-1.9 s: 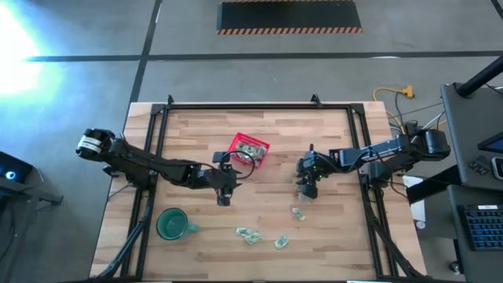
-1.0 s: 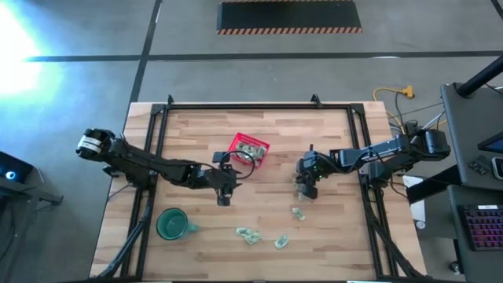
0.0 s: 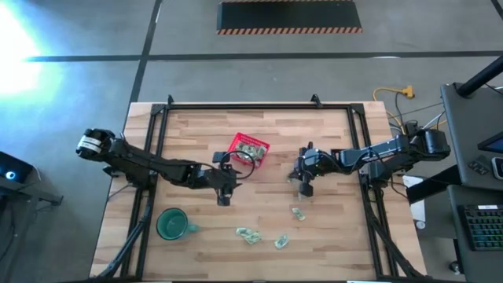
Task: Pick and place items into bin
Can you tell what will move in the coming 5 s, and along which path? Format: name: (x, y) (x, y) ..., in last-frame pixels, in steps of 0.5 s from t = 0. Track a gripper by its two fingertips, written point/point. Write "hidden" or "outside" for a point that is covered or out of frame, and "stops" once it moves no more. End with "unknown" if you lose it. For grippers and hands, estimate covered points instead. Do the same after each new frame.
green wrapped candy: (292, 179) (267, 162) (251, 151) stops
robot's left gripper: (241, 173)/(242, 182) (241, 173)/(241, 182) (238, 175)/(238, 184) (237, 175)/(237, 183) (238, 175)/(238, 184) (243, 207)/(240, 215) (247, 224)/(243, 231) (247, 226)/(243, 234) (244, 227)/(240, 234) (242, 229)/(242, 229) (247, 200)/(247, 200)
robot's right gripper: (289, 176)/(289, 176) (270, 150)/(270, 150) (255, 145)/(255, 145) (259, 148)/(260, 147) (259, 152)/(261, 145) (282, 175)/(282, 169) (286, 180)/(286, 174) stops

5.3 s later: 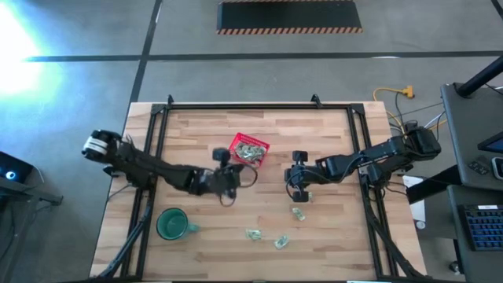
green wrapped candy: hidden hidden hidden hidden hidden hidden hidden hidden hidden (271, 163) (263, 147)
robot's left gripper: (244, 165)/(244, 165) (240, 140)/(240, 140) (241, 142)/(242, 144) (242, 144)/(244, 150) (242, 156)/(243, 162) (242, 156)/(243, 162) (243, 156)/(244, 162) (243, 156)/(244, 162) (241, 160)/(242, 166) (237, 167)/(238, 173) (237, 168)/(237, 175)
robot's right gripper: (287, 178)/(287, 175) (287, 178)/(287, 175) (287, 178)/(287, 175) (294, 179)/(294, 175) (300, 177)/(301, 174) (304, 176)/(307, 170) (306, 177)/(308, 173) (307, 176)/(307, 176) (294, 175)/(294, 175) (267, 159)/(267, 159) (263, 143)/(263, 143)

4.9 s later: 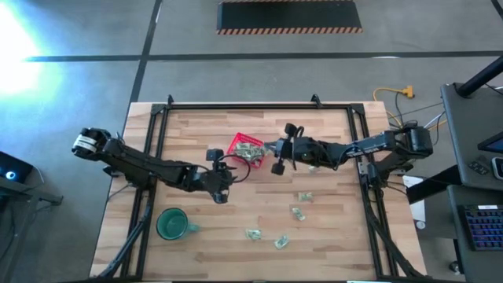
green wrapped candy: (253, 234) (253, 234) (253, 234) (253, 234) (253, 234) (253, 234) (253, 234) (254, 234) (255, 234) (256, 217) (257, 177)
robot's left gripper: (236, 168)/(237, 175) (236, 168)/(237, 175) (236, 168)/(236, 175) (238, 178)/(238, 185) (251, 211)/(247, 217) (259, 229)/(255, 234) (254, 233)/(249, 238) (253, 235)/(248, 239) (253, 232)/(251, 235) (253, 222)/(253, 222) (255, 180)/(255, 180)
robot's right gripper: (265, 144)/(265, 144) (258, 141)/(258, 141) (257, 143)/(259, 139) (269, 151)/(270, 146) (286, 172)/(286, 168) stops

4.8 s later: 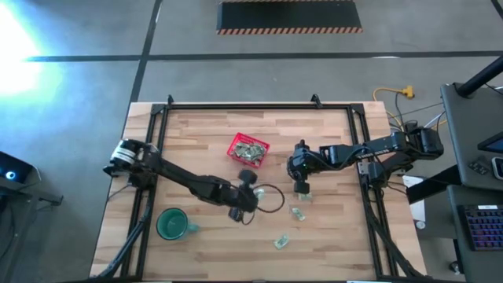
green wrapped candy: (259, 194) (255, 150) (250, 145) (247, 144) stops
robot's left gripper: (256, 196)/(256, 196) (251, 154)/(251, 154) (246, 143)/(246, 143) (245, 144)/(245, 146) (239, 142)/(240, 149) (231, 151)/(232, 159) stops
robot's right gripper: (288, 173)/(288, 171) (288, 173)/(288, 171) (288, 173)/(288, 171) (288, 173)/(288, 171) (298, 171)/(298, 169) (306, 168)/(307, 166) (308, 169)/(310, 163) (312, 169)/(316, 162) (313, 169)/(315, 166) (310, 167)/(310, 167) (275, 153)/(275, 153)

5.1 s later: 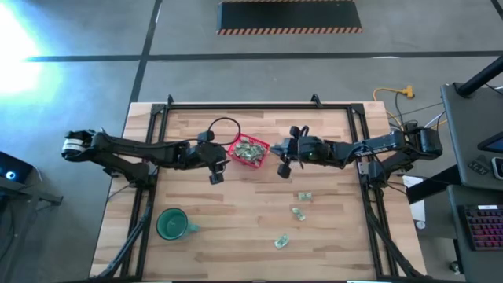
green wrapped candy: (274, 149) (263, 149) (252, 149) stops
robot's right gripper: (270, 149)/(270, 149) (266, 143)/(266, 143) (255, 145)/(255, 145) (256, 146)/(257, 143) (261, 159)/(262, 151) (287, 188)/(287, 182) (300, 196)/(299, 191) (302, 197)/(303, 192) (302, 200)/(302, 195) (304, 199)/(304, 197) (297, 196)/(297, 196)

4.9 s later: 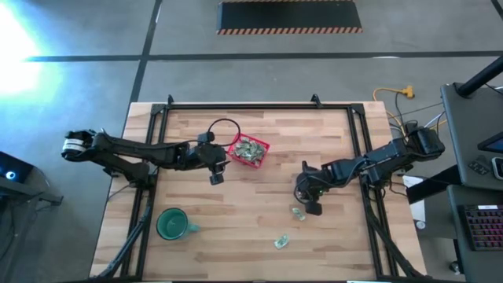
green wrapped candy: hidden (278, 174) (267, 148) (260, 149) (257, 150) stops
robot's left gripper: (228, 153)/(230, 160) (228, 153)/(230, 160) (228, 153)/(230, 160) (228, 153)/(230, 160) (228, 153)/(230, 160) (228, 153)/(230, 160) (239, 179)/(238, 186) (247, 185)/(245, 193) stops
robot's right gripper: (302, 198)/(302, 198) (276, 173)/(276, 173) (270, 148)/(270, 148) (260, 147)/(260, 147) (258, 148)/(259, 145) (259, 152)/(262, 145) (281, 176)/(281, 169) (296, 206)/(296, 200) (297, 208)/(297, 202) (298, 211)/(298, 206) (298, 210)/(298, 207)

